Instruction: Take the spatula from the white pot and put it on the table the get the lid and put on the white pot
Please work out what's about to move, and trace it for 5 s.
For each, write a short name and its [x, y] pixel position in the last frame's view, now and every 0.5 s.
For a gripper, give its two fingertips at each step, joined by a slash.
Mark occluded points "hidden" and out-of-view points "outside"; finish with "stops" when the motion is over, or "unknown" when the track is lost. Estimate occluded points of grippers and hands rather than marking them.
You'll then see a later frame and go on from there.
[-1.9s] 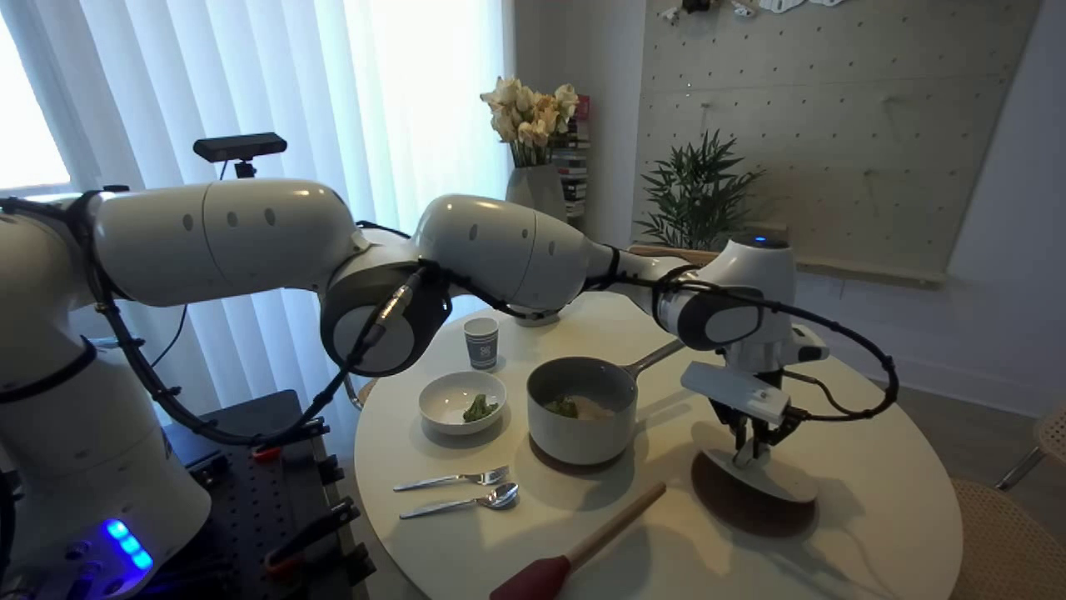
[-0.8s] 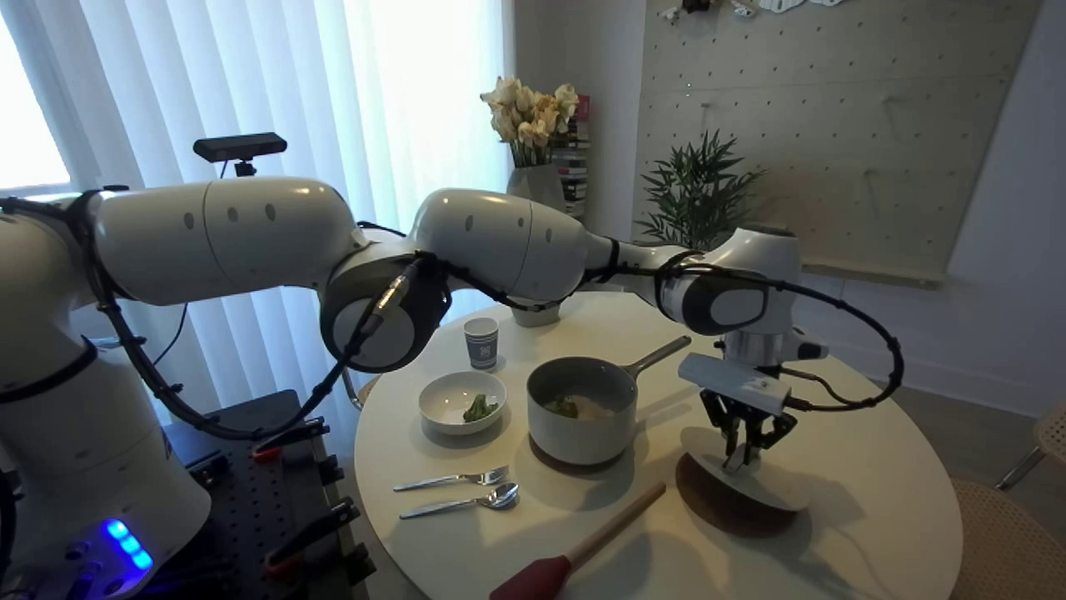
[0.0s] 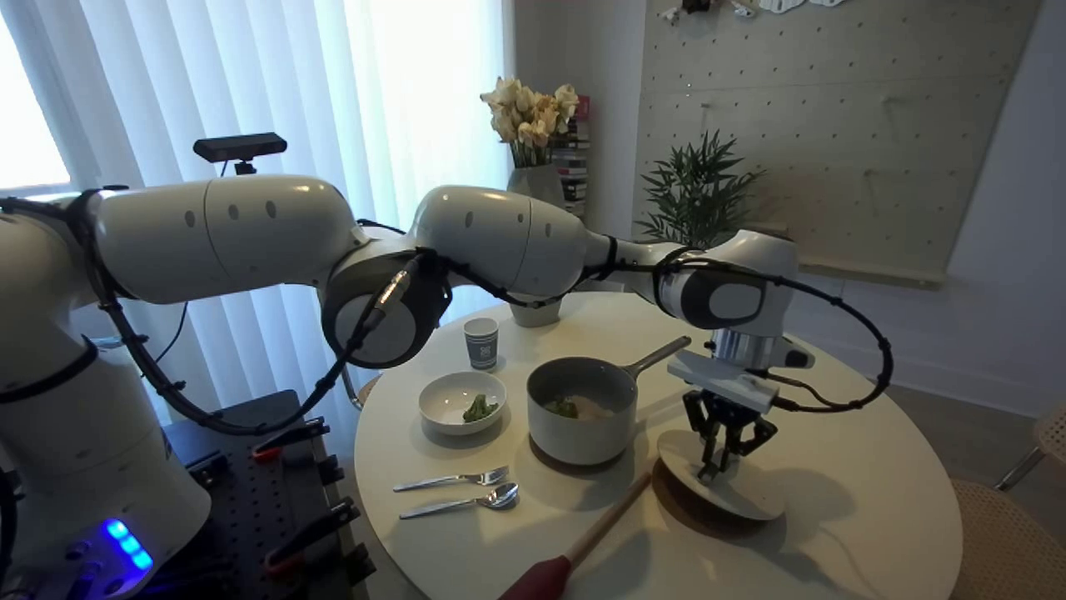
white pot lid with metal handle: [721, 475] [713, 492] [712, 493] [711, 493] [711, 493] [711, 493] [710, 492] [708, 490] [725, 471] [740, 447] [734, 424]
gripper: [723, 469]/[709, 461] [720, 471]/[696, 459] [762, 466]/[706, 442] [756, 471]/[702, 446] [743, 478]/[691, 450] [727, 493]/[676, 463] [712, 492]/[687, 477] [707, 491]/[693, 483] [722, 474]/[708, 467] [743, 447]/[728, 441] [736, 421]/[721, 416]

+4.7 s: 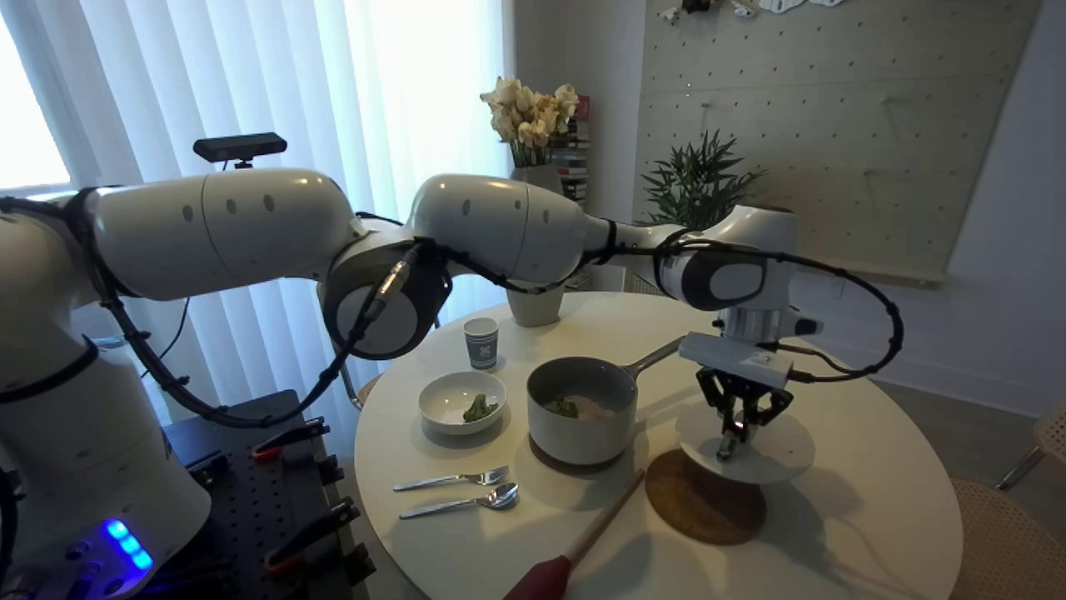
white pot lid with metal handle: [744, 440] [728, 416] [712, 392] [688, 374] [663, 365] [638, 357] [620, 354] [611, 360] [603, 367] [596, 371] [595, 378]
gripper: [743, 440]/[728, 434] [732, 413]/[718, 408] [714, 390]/[700, 385] [688, 371]/[675, 367] [658, 358]/[646, 354] [634, 350]/[622, 346] [621, 350]/[610, 345] [615, 355]/[604, 350] [604, 365]/[593, 360] [593, 371]/[582, 366] [597, 379]/[586, 373]

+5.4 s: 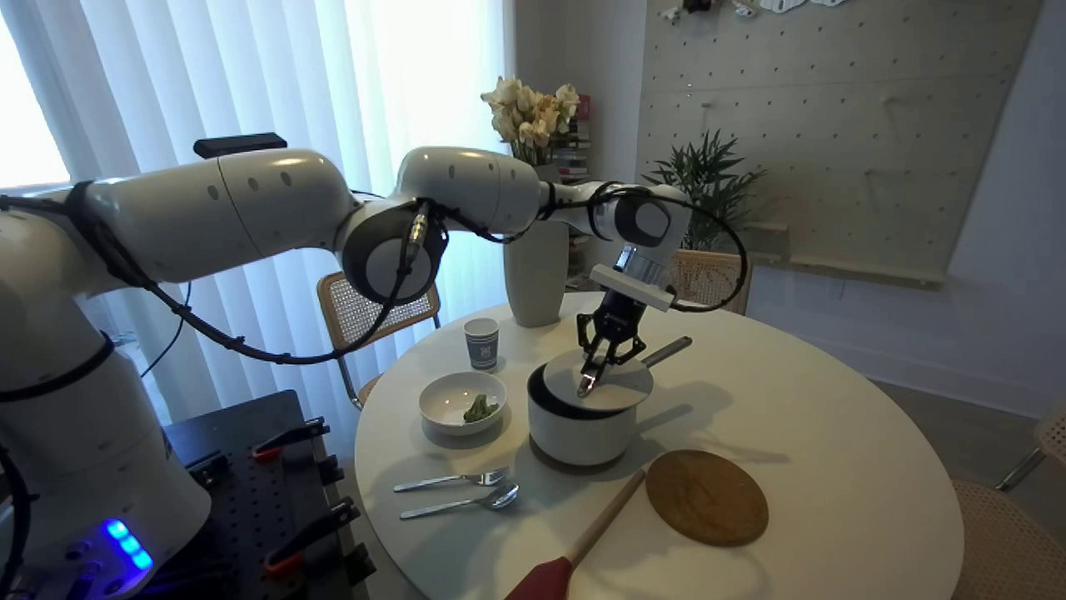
gripper: [596, 381]/[585, 375] [591, 383]/[580, 377] [587, 384]/[576, 378] [583, 386]/[571, 380] [584, 389]/[572, 383] [586, 392]/[574, 386] [585, 392]/[573, 386] [583, 392]/[572, 385] [583, 391]/[567, 383] [594, 392]/[555, 370] [605, 391]/[561, 369]

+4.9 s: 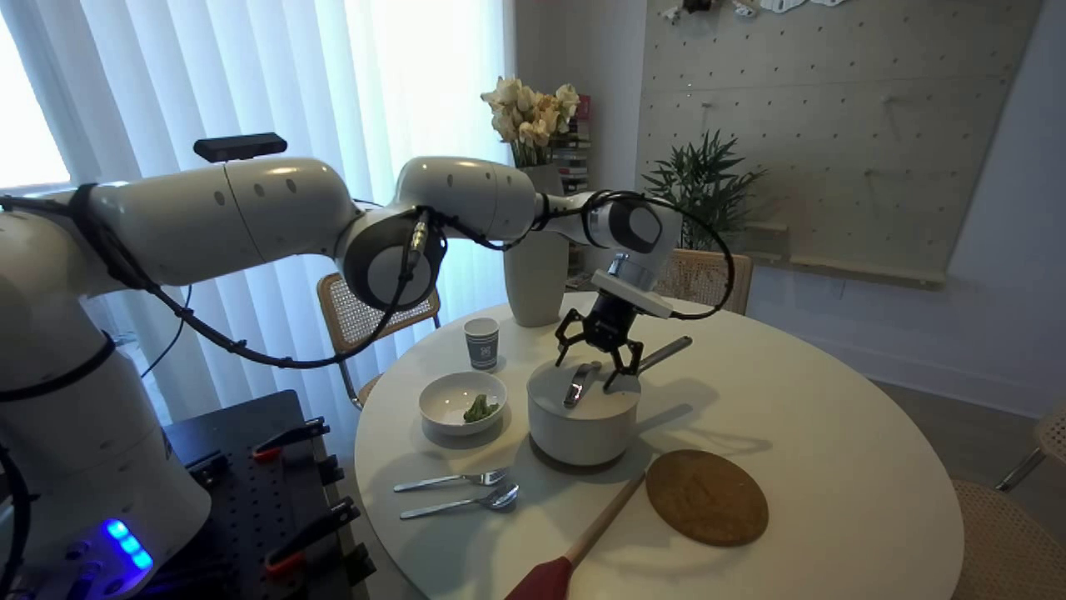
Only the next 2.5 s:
gripper: [602, 391]/[559, 369] [624, 385]/[578, 369] [628, 375]/[582, 362] [644, 351]/[597, 342] [668, 307]/[619, 300] [683, 272]/[632, 267]

